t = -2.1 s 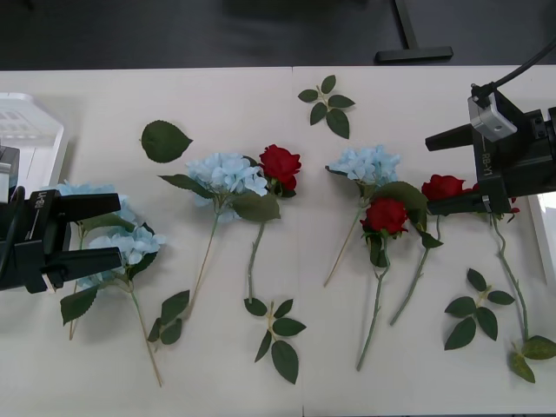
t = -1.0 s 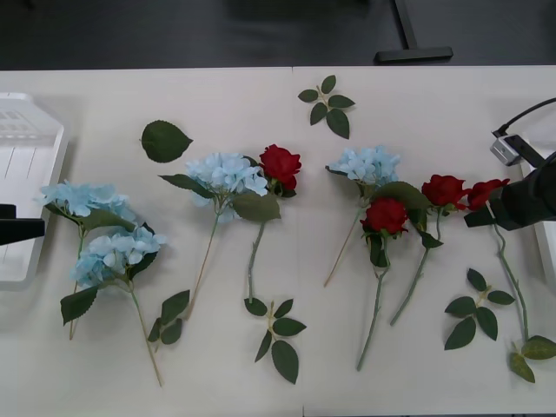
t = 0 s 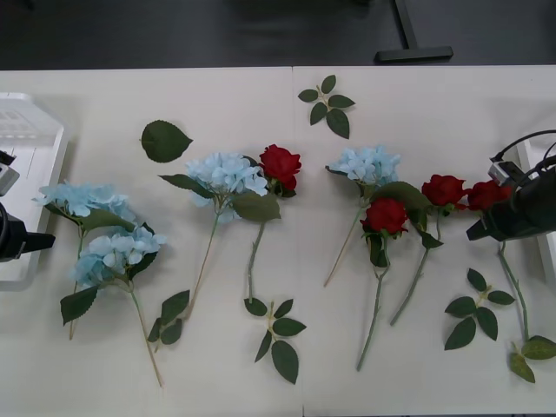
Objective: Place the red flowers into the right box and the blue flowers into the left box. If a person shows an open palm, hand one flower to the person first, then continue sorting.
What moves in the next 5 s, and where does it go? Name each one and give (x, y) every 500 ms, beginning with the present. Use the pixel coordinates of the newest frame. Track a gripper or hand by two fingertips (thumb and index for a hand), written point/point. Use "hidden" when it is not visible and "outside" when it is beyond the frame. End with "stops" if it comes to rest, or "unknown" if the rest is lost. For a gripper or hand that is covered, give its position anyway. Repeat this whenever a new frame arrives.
blue hydrangea: (85, 230) (85, 230) (85, 230) (86, 231) (93, 232) (56, 191) (20, 165) (7, 169) stops
red rose: (499, 233) (498, 233) (487, 235) (482, 232) hidden hidden hidden hidden hidden hidden hidden
five-leaf green sprig: (476, 311) (476, 311) (476, 311) (473, 310) (468, 302) (465, 298) stops
robot's left gripper: (50, 240)/(10, 220) (76, 244)/(38, 224) (92, 257)/(58, 234) (89, 253)/(78, 246) (84, 249)/(84, 249) (54, 230)/(54, 230) outside outside outside outside (62, 294)/(11, 299)
robot's right gripper: (472, 235)/(513, 228) (457, 233)/(497, 227) (473, 229)/(482, 228) (475, 227)/(475, 227) (542, 159)/(543, 159) outside outside outside (461, 184)/(500, 176) (452, 219)/(498, 222) (421, 223)/(466, 227)

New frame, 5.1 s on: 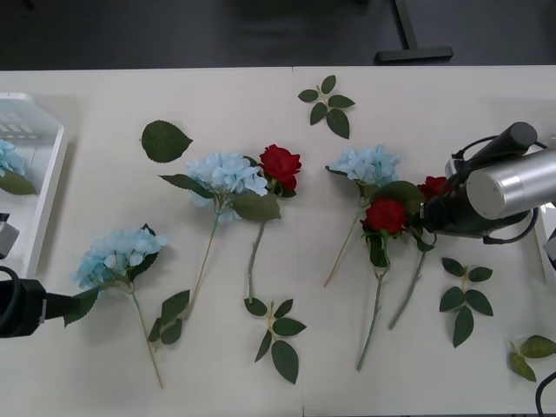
blue hydrangea: (120, 277) (120, 277) (120, 277) (120, 275) (119, 272) (113, 258) hidden hidden hidden (6, 228) (6, 228)
red rose: (430, 227) (435, 230) (458, 201) hidden hidden hidden (548, 171) stops
robot's left gripper: (74, 305)/(22, 311) (114, 331)/(65, 337) (136, 290)/(92, 300) (138, 270)/(95, 279) (126, 277)/(111, 280) (116, 270)/(116, 270) outside outside outside (25, 207)/outside (148, 231)/(101, 227)
robot's right gripper: (416, 223)/(461, 228) (429, 227)/(441, 229) (447, 216)/(447, 216) outside outside outside outside (512, 170)/(553, 154) (428, 186)/(466, 179) (407, 235)/(454, 228) (366, 260)/(414, 255)

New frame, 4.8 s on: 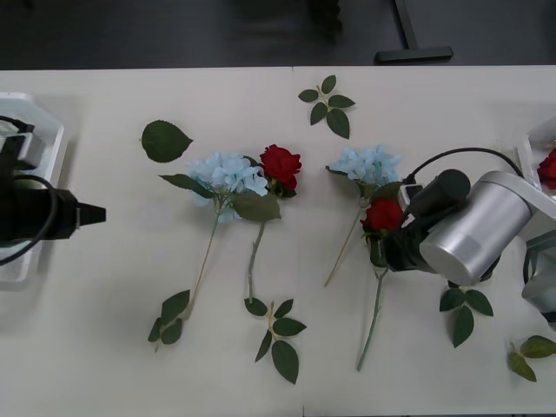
blue hydrangea: (221, 203) (221, 203) (221, 203) (217, 202) (153, 172) (98, 168) (54, 165) stops
red rose: (381, 250) (381, 250) (381, 250) (380, 249) (460, 193) (496, 149) (504, 101) (397, 30) hidden hidden (310, 5)
three-leaf green sprig: (169, 320) (169, 320) (169, 320) (167, 319) (155, 313) stops
human hand: outside outside outside outside (279, 25)/(295, 47) (270, 80)/(288, 108) (263, 121)/(283, 152) (260, 104)/(280, 123) (267, 26)/(287, 30) outside outside
robot's left gripper: (97, 214)/(47, 216) (200, 231)/(154, 220) (233, 234)/(193, 221) (216, 226)/(212, 225) (144, 197)/(144, 197) (40, 202)/(40, 202) stops
robot's right gripper: (381, 256)/(430, 251) (356, 258)/(403, 255) (366, 260)/(393, 259) (378, 258)/(379, 258) (459, 203)/(459, 203) outside (510, 87)/(510, 87) outside outside outside outside

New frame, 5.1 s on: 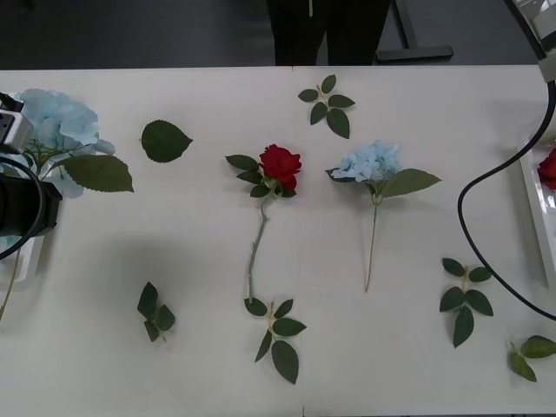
blue hydrangea: (54, 165) (54, 165) (39, 156) (24, 148) (6, 165) hidden hidden hidden hidden hidden hidden
blue hydrangea: (376, 187) (376, 187) (376, 187) (376, 187) (377, 187) (371, 184) (339, 151) (286, 101) (244, 79) (211, 61) (212, 60)
robot's left gripper: (40, 203)/(40, 203) (40, 203)/(40, 203) (40, 203)/(40, 203) (10, 193)/(10, 193) outside outside outside (73, 178)/(27, 183) (142, 204)/(113, 201) (228, 213)/(199, 206) (240, 176)/(229, 174)
robot's right gripper: outside (310, 65)/(343, 52) (352, 175)/(395, 172) (338, 210)/(383, 209) (339, 212)/(381, 215) (358, 216)/(365, 217) (346, 184)/(346, 184) (273, 126)/(273, 126) (210, 105)/(210, 104) (201, 114)/(202, 114) (201, 114)/(202, 114)

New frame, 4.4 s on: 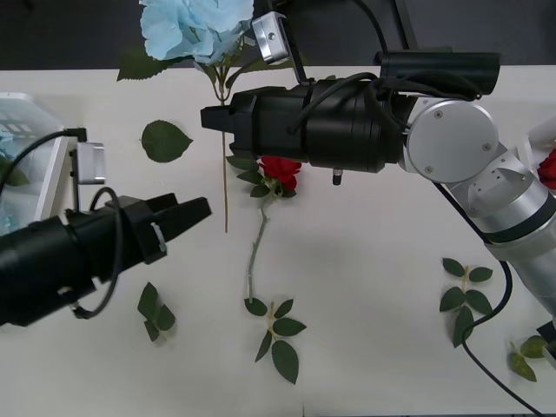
robot's left gripper: (206, 206)/(179, 201) (243, 179)/(225, 175) (235, 174)/(234, 174) (205, 162)/(205, 162) outside outside outside outside outside (112, 192)/(69, 195) (211, 187)/(167, 183)
robot's right gripper: (202, 114)/(202, 114) (201, 114)/(202, 114) (201, 113)/(202, 113) (186, 107)/(214, 101) (241, 138)/(274, 125) (341, 164)/(352, 131) (352, 175)/(351, 124) (388, 171)/(390, 124) (396, 180)/(398, 134) (397, 183)/(398, 136) (396, 185)/(397, 139)

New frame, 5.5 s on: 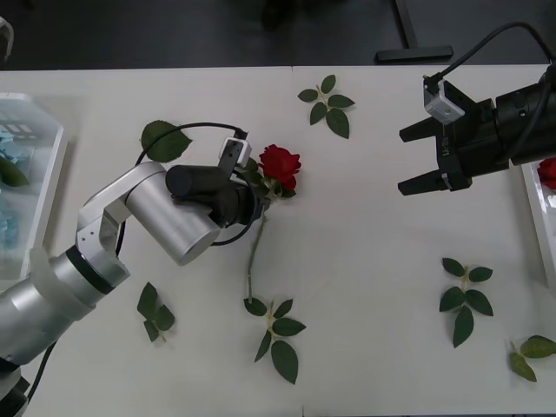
red rose: (268, 195) (268, 195) (270, 196) (276, 199) (299, 183) (344, 140) (384, 94) (393, 74) (387, 67) (386, 65) (385, 73)
robot's left gripper: (267, 201)/(225, 189) (293, 210)/(254, 192) (293, 218)/(256, 200) (276, 211)/(272, 210) (280, 205)/(280, 205) (353, 154)/(353, 153) (383, 111)/(383, 111) (389, 93)/(389, 93) (383, 87)/(382, 87) (383, 88)/(369, 85) (379, 92)/(330, 82)
robot's right gripper: (399, 185)/(400, 138) (403, 184)/(404, 138) (404, 187)/(405, 141) (404, 187)/(405, 141) (405, 189)/(406, 143) (410, 194)/(409, 149) (404, 217)/(396, 180) (374, 217)/(366, 182) (346, 200)/(345, 194) (345, 198)/(345, 198) (347, 199)/(347, 199)

